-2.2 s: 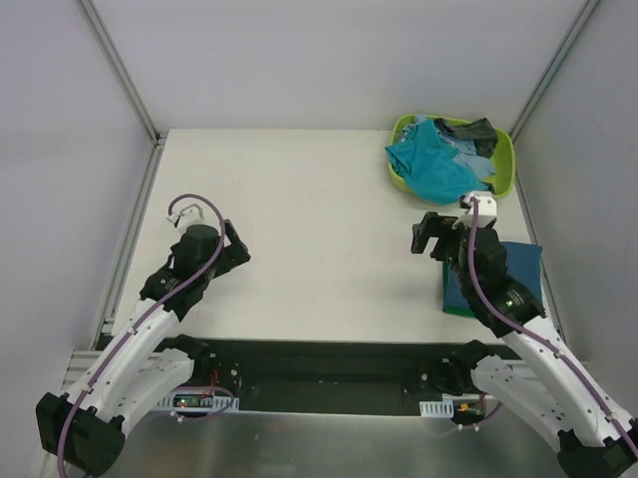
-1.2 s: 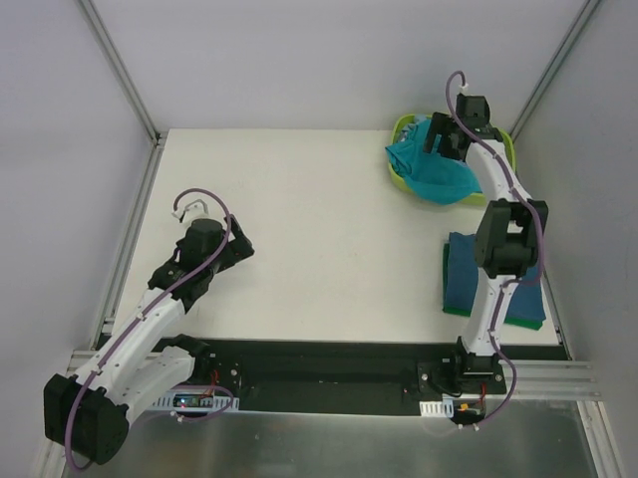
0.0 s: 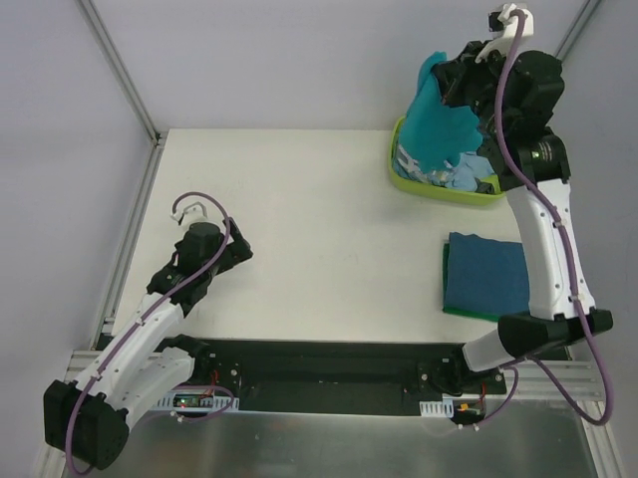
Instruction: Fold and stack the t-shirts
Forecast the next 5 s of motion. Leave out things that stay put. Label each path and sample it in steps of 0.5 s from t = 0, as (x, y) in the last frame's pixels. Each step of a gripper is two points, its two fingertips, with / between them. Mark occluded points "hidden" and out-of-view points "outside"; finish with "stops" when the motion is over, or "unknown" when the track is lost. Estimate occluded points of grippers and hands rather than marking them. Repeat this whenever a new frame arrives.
teal t-shirt: (439, 121) (317, 179) (315, 215) (328, 236) (333, 245) (333, 245) (333, 245) (330, 244) (327, 245) (323, 245) (304, 236)
robot's left gripper: (215, 257)/(247, 243) (201, 258)/(233, 243) (210, 268)/(242, 253) (235, 279)/(258, 267) (246, 285)/(261, 278) (259, 280)/(262, 279) (260, 270)/(261, 269) (257, 260)/(257, 260) (254, 258)/(254, 258) (236, 209)/(237, 209) (141, 156)/(142, 156)
robot's right gripper: (438, 65)/(438, 65) (348, 108)/(348, 108) (388, 228)/(420, 229) (411, 244)/(443, 252) (413, 254)/(444, 262) (411, 256)/(442, 264) (405, 263)/(436, 267) (390, 284)/(420, 284) (397, 285)/(403, 285) (410, 237)/(410, 237) (445, 215)/(445, 215)

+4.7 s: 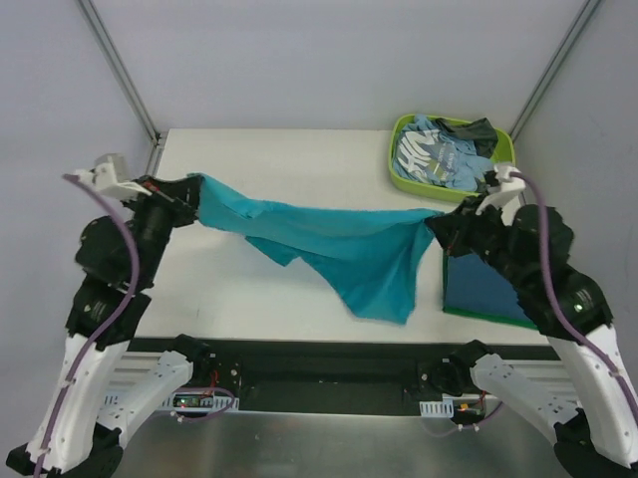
teal t-shirt: (324, 242) (291, 232) (294, 209) (279, 94) (301, 183) (295, 212) (294, 230) (295, 234) stops
robot's left gripper: (200, 175)/(201, 174) (125, 136)/(125, 136) (188, 65)/(189, 65) (148, 24)/(149, 24) (212, 245)/(213, 245) (223, 287)/(223, 286) (223, 303)/(224, 303) (233, 332)/(247, 314) (231, 287)/(256, 264) (231, 260)/(259, 243) (221, 256)/(249, 238)
robot's right gripper: (428, 218)/(428, 218) (451, 204)/(451, 204) (412, 132)/(412, 132) (411, 84)/(411, 84) (383, 230)/(383, 230) (382, 279)/(383, 279) (393, 282)/(396, 283) (395, 285)/(423, 290) (373, 284)/(400, 283) (361, 293)/(389, 290) (376, 297)/(406, 293)

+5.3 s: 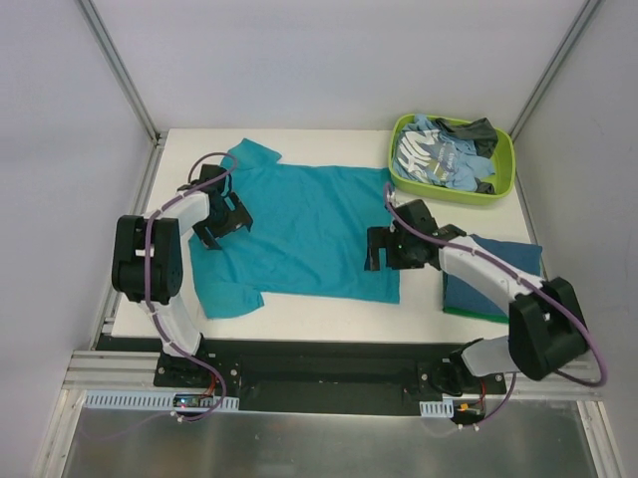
robot's left gripper: (221, 246)/(248, 229) (217, 233)/(244, 216) (220, 292)/(246, 271) (218, 311)/(244, 286) (200, 327)/(219, 299) (204, 310)/(210, 301) (206, 299)/(206, 298) (206, 305)/(206, 304) (206, 310)/(206, 309) (214, 312)/(214, 311) (217, 273)/(217, 272)
robot's right gripper: (367, 268)/(396, 266) (354, 247)/(382, 246) (350, 269)/(377, 267) (350, 267)/(376, 266) (350, 267)/(377, 266) (355, 268)/(382, 267) (366, 279)/(395, 279) (373, 299)/(387, 300) (382, 298)/(383, 298) (386, 306)/(386, 306) (382, 273)/(382, 273)

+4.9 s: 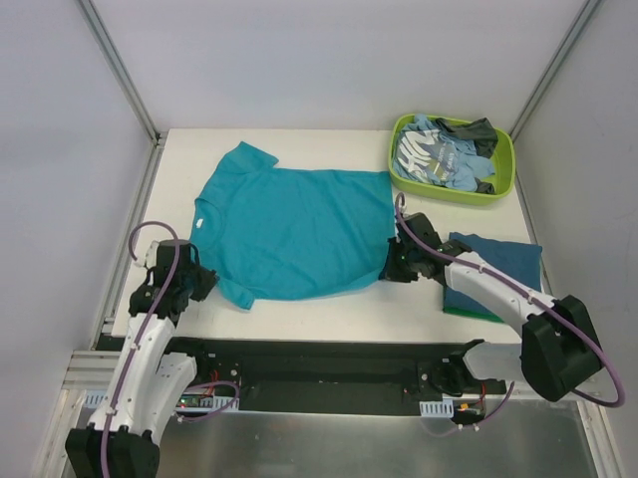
teal t-shirt: (290, 229) (291, 216) (292, 213) (292, 211) (292, 209) (295, 217) (305, 244) (306, 253) stops
robot's left gripper: (216, 277)/(217, 277) (216, 237)/(217, 236) (221, 214)/(222, 214) (219, 209)/(222, 205) (215, 219)/(239, 196) (218, 254)/(242, 232) (213, 301)/(235, 275) (216, 280)/(237, 254) (245, 279)/(270, 257) (244, 275)/(268, 252) (247, 270)/(271, 247)
robot's right gripper: (382, 277)/(382, 277) (383, 250)/(383, 250) (388, 243)/(388, 243) (388, 229)/(391, 230) (362, 227)/(390, 232) (358, 243)/(385, 247) (375, 281)/(402, 285) (377, 279)/(404, 280) (373, 284)/(399, 285) stops

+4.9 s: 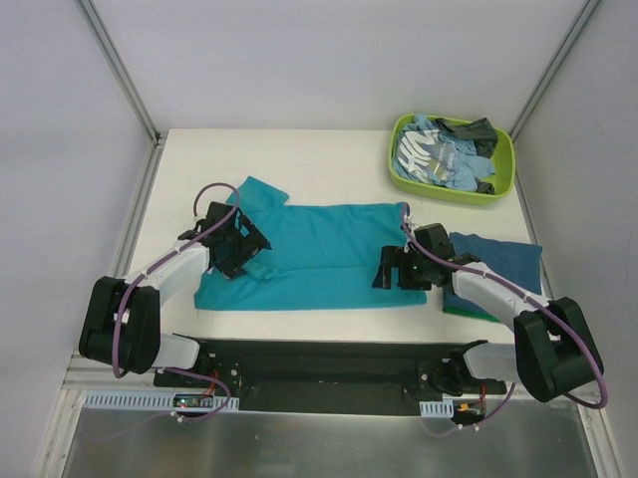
teal t-shirt: (306, 253) (306, 253) (306, 253) (306, 253) (306, 253) (298, 265) (293, 268) (293, 268) (288, 253) (283, 236) (283, 236)
robot's left gripper: (246, 270)/(270, 247) (246, 275)/(270, 253) (254, 239)/(278, 217) (250, 233)/(276, 214) (235, 281)/(262, 263) (223, 296)/(249, 275) (218, 287)/(246, 265) (236, 264)/(263, 246) (226, 214)/(255, 197) (237, 202)/(265, 191) (245, 198)/(272, 187)
robot's right gripper: (374, 284)/(401, 285) (374, 282)/(401, 283) (373, 282)/(401, 282) (375, 283)/(402, 283) (376, 284)/(403, 283) (371, 300)/(398, 299) (369, 289)/(396, 287) (366, 280)/(394, 278) (367, 234)/(396, 235) (360, 232)/(388, 231) (326, 272)/(351, 265)

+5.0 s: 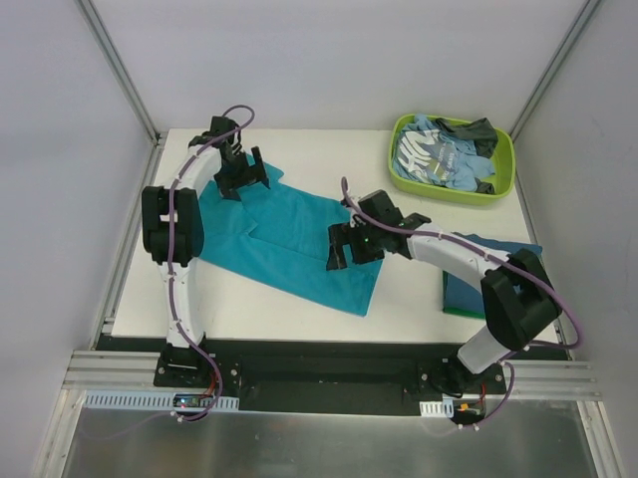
teal t-shirt: (283, 236) (283, 236) (285, 241) (286, 259) (287, 275) (288, 275) stops
robot's left gripper: (243, 198)/(270, 186) (245, 202)/(273, 191) (204, 227)/(228, 207) (202, 267)/(224, 243) (200, 298)/(220, 269) (198, 293)/(219, 265) (197, 286)/(219, 260) (189, 251)/(211, 224) (225, 174)/(255, 166) (237, 189)/(255, 188) (242, 198)/(244, 198)
robot's right gripper: (328, 267)/(354, 261) (325, 291)/(351, 285) (335, 294)/(362, 288) (349, 302)/(377, 296) (362, 309)/(390, 302) (363, 307)/(391, 302) (365, 310)/(393, 308) (367, 276)/(397, 273) (385, 258)/(416, 259) (389, 260)/(419, 262) (391, 261)/(422, 264)

